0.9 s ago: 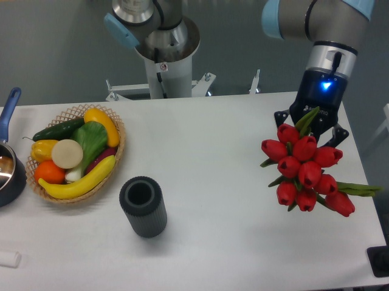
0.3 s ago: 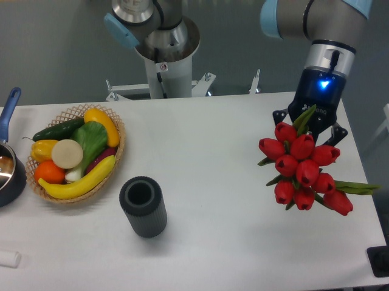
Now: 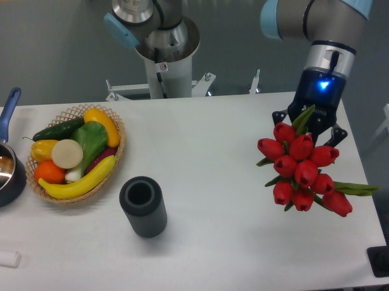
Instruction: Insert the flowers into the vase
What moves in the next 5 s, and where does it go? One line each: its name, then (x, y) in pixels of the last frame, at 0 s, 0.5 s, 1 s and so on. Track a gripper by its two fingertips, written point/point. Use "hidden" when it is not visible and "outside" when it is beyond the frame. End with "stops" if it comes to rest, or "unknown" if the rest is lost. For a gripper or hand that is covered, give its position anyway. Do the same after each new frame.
red tulip bouquet: (305, 169) (272, 192) (219, 165) (186, 135) (148, 126) (126, 124) (124, 134) (128, 149) (135, 169) (139, 183) (138, 186)
gripper: (300, 172)/(287, 168) (277, 198)/(265, 193) (223, 189)/(212, 180) (183, 168)/(173, 158) (147, 154)/(139, 144) (124, 159)/(118, 148) (123, 164)/(117, 153) (127, 175)/(121, 164) (134, 191)/(128, 180) (139, 200)/(132, 190) (138, 200)/(132, 190)

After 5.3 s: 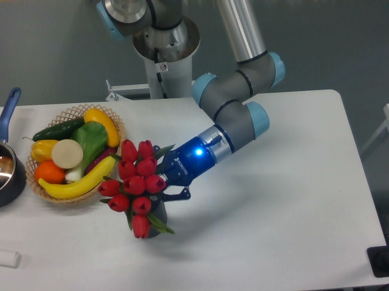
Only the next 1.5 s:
gripper: (140, 202)/(132, 191) (146, 206)/(131, 182) (160, 210)/(136, 177) (190, 200)/(161, 174)

